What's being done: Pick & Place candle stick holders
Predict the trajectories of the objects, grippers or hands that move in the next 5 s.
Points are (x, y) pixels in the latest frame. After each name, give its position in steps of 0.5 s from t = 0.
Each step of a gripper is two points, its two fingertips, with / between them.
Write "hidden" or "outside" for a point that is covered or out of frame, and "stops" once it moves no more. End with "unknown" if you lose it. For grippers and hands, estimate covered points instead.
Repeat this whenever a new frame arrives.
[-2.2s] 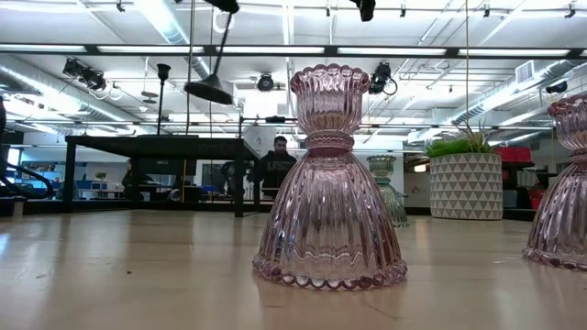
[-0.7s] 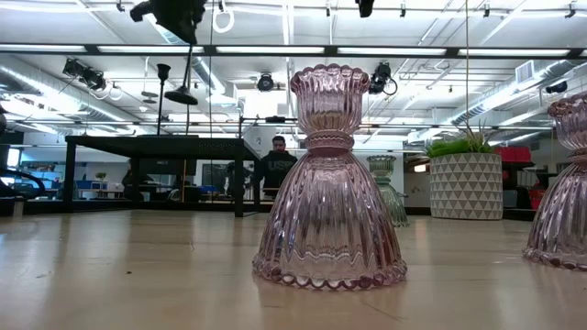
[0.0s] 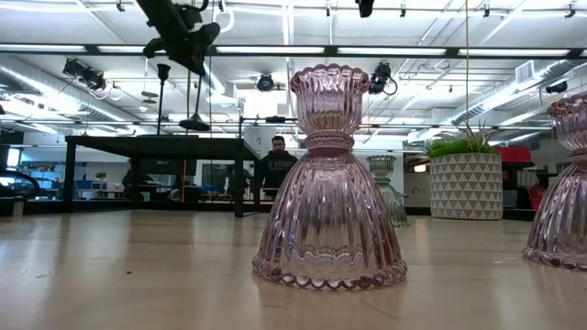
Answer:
robot's left gripper: (203, 74)/(204, 74) (199, 92)/(200, 91) (198, 92)/(198, 92) (201, 100)/(202, 100) (204, 102)/(205, 102) (202, 104)/(205, 104) (193, 101)/(196, 101) (191, 102)/(194, 102) (187, 94)/(190, 94) (186, 63)/(188, 61) (201, 13)/(200, 9)
robot's right gripper: outside outside outside outside outside outside outside outside outside outside (332, 19)/(335, 38)

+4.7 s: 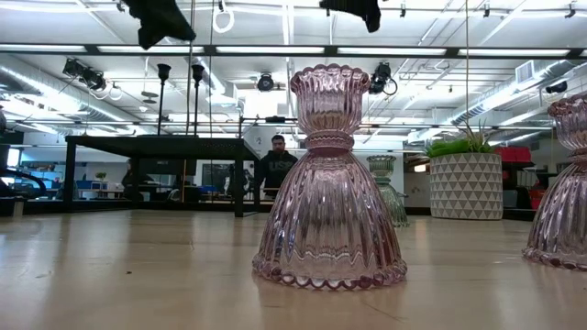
green glass candle holder: (382, 192) (382, 192) (382, 192) (382, 192) (380, 192) (378, 192) (380, 190) (382, 188) (383, 188) (381, 179) (369, 132)
robot's left gripper: (193, 41)/(194, 38) outside stops
robot's right gripper: outside/(321, 5) (358, 56)/(361, 72) (400, 124)/(403, 136) (391, 158)/(397, 172) (380, 153)/(387, 169) (361, 165)/(369, 181) (360, 176)/(366, 185) (361, 178)/(366, 184) (362, 178)/(366, 184) (362, 178)/(366, 185) (354, 159)/(358, 166)

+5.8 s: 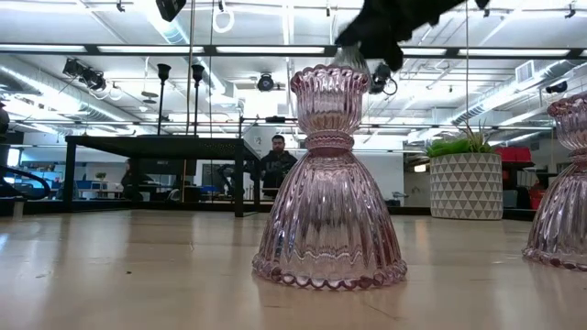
green glass candle holder: (349, 57) (331, 11) (328, 3) (327, 1) (327, 2) (327, 3) (327, 4) (332, 4) (338, 4) (343, 4) (344, 3)
robot's left gripper: outside outside outside outside (296, 1)/outside outside (318, 9)/outside (319, 7)/outside (322, 0)/outside outside outside
robot's right gripper: (335, 47)/(338, 57) outside outside outside outside stops

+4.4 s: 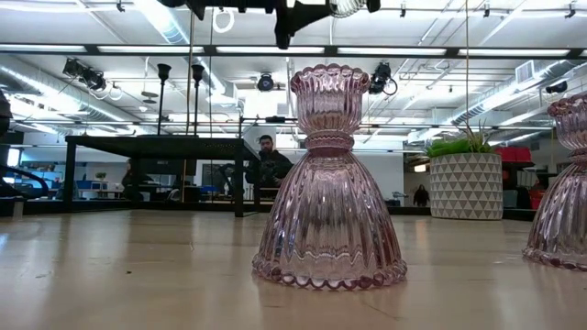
green glass candle holder: (343, 4) (344, 3) (345, 3) (345, 3) (346, 4) (334, 4) (321, 5) (327, 4) (339, 1) stops
robot's left gripper: (339, 4)/outside outside outside outside outside outside outside outside outside outside (319, 2)/outside

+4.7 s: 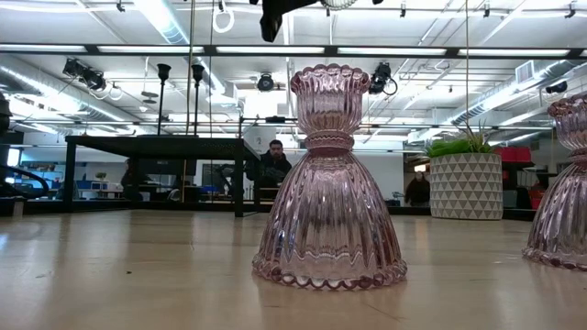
green glass candle holder: (338, 2) (336, 2) (333, 3) (332, 2) (332, 3) (333, 3) (335, 5) (337, 10) (340, 15) (301, 33) (248, 51)
robot's left gripper: outside (317, 5)/outside (305, 6)/outside outside outside outside (352, 1)/outside (351, 1)/outside (350, 3)/outside (338, 19)/(339, 3) (271, 44)/(273, 33)
robot's right gripper: outside outside outside outside outside outside outside outside outside outside outside/(373, 1)

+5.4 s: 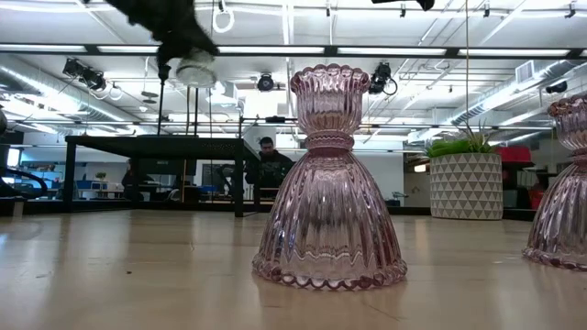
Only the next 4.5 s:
green glass candle holder: (196, 62) (144, 77) (132, 94) (126, 103) (125, 106) (132, 112) (134, 118) (136, 120) stops
robot's left gripper: (216, 60)/(219, 52) (161, 77)/(167, 72) (143, 92)/(151, 90) (139, 106)/(148, 105) (136, 105)/(145, 104) (140, 113)/(150, 114) (141, 122)/(151, 123) (141, 127)/(156, 128) (141, 126)/(157, 127) (155, 95)/(169, 93)
robot's right gripper: outside/(372, 1) outside/(372, 1) outside/(372, 1) outside outside outside stops

